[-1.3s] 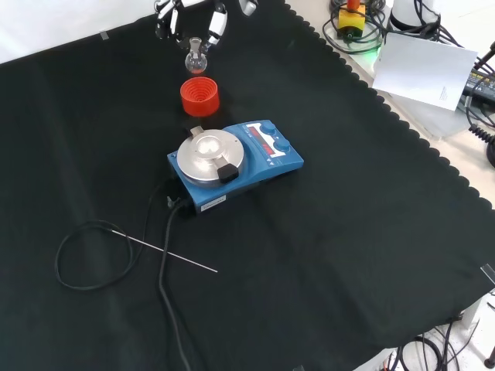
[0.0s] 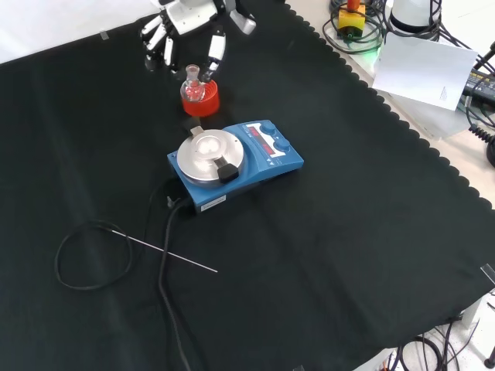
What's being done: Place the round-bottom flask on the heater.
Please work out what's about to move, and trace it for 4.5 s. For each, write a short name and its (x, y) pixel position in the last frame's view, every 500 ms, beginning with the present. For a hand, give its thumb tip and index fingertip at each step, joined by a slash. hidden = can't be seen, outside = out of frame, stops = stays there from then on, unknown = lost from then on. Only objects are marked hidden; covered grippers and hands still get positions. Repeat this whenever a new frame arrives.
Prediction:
clear glass round-bottom flask: (193, 86) (190, 113) (196, 117) (201, 124) (203, 130) (205, 134) (206, 137) stops
white and black robot hand: (203, 80)/(177, 73) (200, 107)/(174, 102) (207, 111)/(180, 107) (212, 118)/(185, 116) (214, 123)/(189, 124) (215, 127)/(191, 129) (216, 129)/(192, 132) (215, 129)/(193, 131) (219, 125)/(189, 124) (222, 108)/(190, 107)

